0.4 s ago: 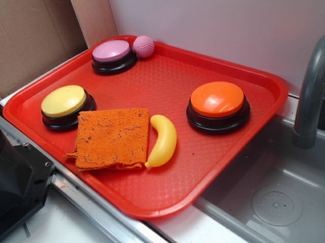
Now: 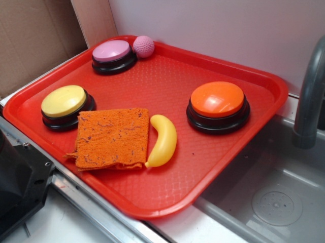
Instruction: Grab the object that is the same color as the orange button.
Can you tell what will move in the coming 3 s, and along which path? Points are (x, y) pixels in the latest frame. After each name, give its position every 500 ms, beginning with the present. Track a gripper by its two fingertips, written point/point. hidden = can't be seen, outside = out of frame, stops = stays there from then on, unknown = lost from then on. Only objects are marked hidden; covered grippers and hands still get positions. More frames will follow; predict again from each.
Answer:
orange cloth: (112, 139) (112, 139) (112, 139) (111, 139) (107, 139) (104, 115) (101, 74)
robot's right gripper: outside (23, 49)/(57, 55) (71, 127)/(107, 130) (80, 145)/(115, 146) (88, 150)/(106, 150) (91, 131)/(101, 132) (88, 67)/(98, 67)

